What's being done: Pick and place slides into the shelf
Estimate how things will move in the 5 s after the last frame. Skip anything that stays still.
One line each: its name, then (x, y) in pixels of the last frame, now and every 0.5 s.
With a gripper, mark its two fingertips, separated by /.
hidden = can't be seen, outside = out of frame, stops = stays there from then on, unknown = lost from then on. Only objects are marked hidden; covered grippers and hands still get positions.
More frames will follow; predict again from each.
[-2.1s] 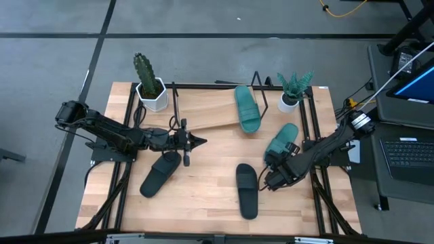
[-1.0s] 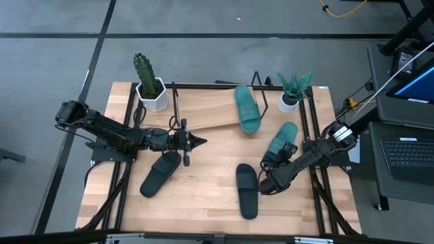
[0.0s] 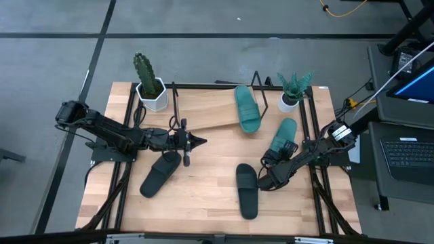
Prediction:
teal slide sandal: (281, 139) (280, 141) (276, 149) (273, 151) (260, 156) (246, 161) (238, 160) (235, 142) (231, 124) (226, 116) (226, 113)
robot's right gripper: (280, 154)/(282, 150) (278, 154)/(278, 154) (280, 157)/(280, 156) (275, 156)/(276, 156) (267, 163)/(267, 163) (254, 164)/(254, 164) (248, 165)/(248, 165) (243, 150)/(244, 150) (238, 130)/(238, 129) (230, 124)/(231, 123) (229, 115)/(229, 114)

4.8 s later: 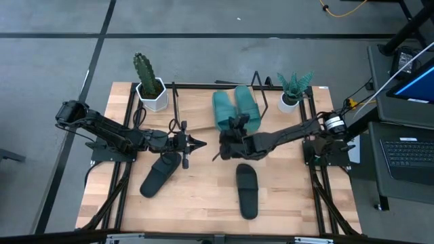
robot's left gripper: (207, 144)/(207, 144) (207, 144)/(207, 144) (207, 144)/(207, 144) (207, 144)/(207, 144) (207, 144)/(207, 144) (207, 145)/(207, 145) (206, 147)/(206, 147) (206, 147)/(206, 147) (206, 149)/(206, 149) (205, 155)/(205, 155) (200, 165)/(200, 165)
robot's right gripper: (229, 118)/(230, 117) (229, 112)/(230, 112) (231, 111)/(231, 111) (231, 110)/(231, 110) (230, 111)/(230, 111) (229, 116)/(229, 115) (229, 120)/(231, 113) (224, 126)/(225, 118) (240, 132)/(241, 128) (248, 162)/(250, 158) (251, 175)/(252, 171)

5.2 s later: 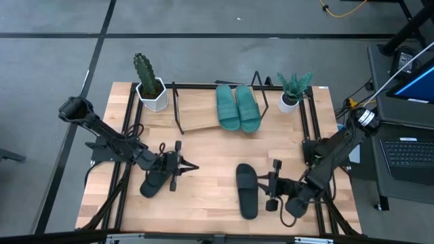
black slide sandal: (248, 191) (248, 191) (248, 191) (248, 191) (248, 191) (248, 191) (248, 191) (248, 191) (247, 191) (246, 190) (240, 181)
robot's right gripper: (252, 182)/(253, 178) (249, 207)/(249, 202) (252, 207)/(252, 203) (254, 205)/(254, 201) (252, 203)/(253, 193) (247, 199)/(248, 190) (248, 193)/(249, 184) (249, 189)/(249, 185) (248, 187)/(248, 183) (248, 185)/(248, 185) (241, 173)/(241, 173)

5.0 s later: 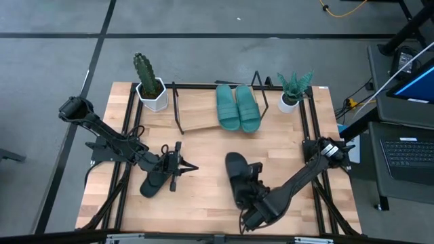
black slide sandal: (240, 181) (227, 154) (213, 138) (205, 120) (205, 103) (207, 104) (207, 103) (208, 104) stops
robot's left gripper: (199, 168)/(199, 168) (198, 174)/(198, 174) (194, 181)/(194, 181) (191, 180)/(191, 180) (192, 178)/(192, 178) (192, 177)/(192, 177) (194, 171)/(194, 171) stops
robot's right gripper: (241, 173)/(241, 173) (228, 148)/(228, 148) (213, 132)/(213, 131) (207, 98)/(207, 98) (205, 91)/(205, 91) (208, 94)/(208, 94) (209, 93)/(209, 93) (210, 95)/(210, 95) (210, 98)/(210, 98) stops

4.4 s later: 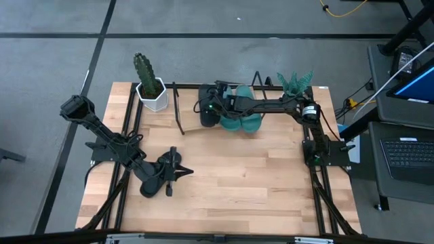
robot's left gripper: (194, 172)/(194, 172) (194, 172)/(194, 172) (194, 172)/(194, 172) (194, 172)/(194, 172) (194, 172)/(194, 172) (194, 172)/(194, 172) (194, 172)/(194, 172) (194, 169)/(194, 169) (193, 173)/(193, 173) (188, 179)/(188, 179) (176, 191)/(176, 191)
robot's right gripper: (209, 97)/(209, 97) (209, 99)/(209, 99) (212, 97)/(212, 97) (211, 100)/(211, 99) (210, 102)/(210, 101) (213, 106)/(213, 102) (208, 105)/(209, 100) (210, 122)/(210, 122) (227, 156)/(227, 156) (242, 177)/(242, 177) (243, 178)/(243, 178)

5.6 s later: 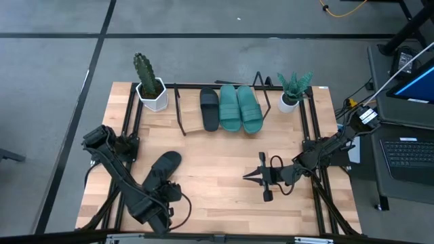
black slide sandal: (161, 174) (161, 174) (161, 174) (161, 174) (161, 174) (161, 174) (161, 174) (161, 173) (167, 173) (184, 165) (197, 151)
robot's left gripper: (174, 185)/(174, 185) (170, 180)/(171, 185) (162, 171)/(163, 177) (158, 169)/(158, 175) (161, 167)/(161, 173) (160, 163)/(160, 169) (157, 166)/(157, 169) (159, 166)/(159, 167) (164, 167)/(164, 167) (180, 158)/(180, 158) (193, 140)/(193, 140)

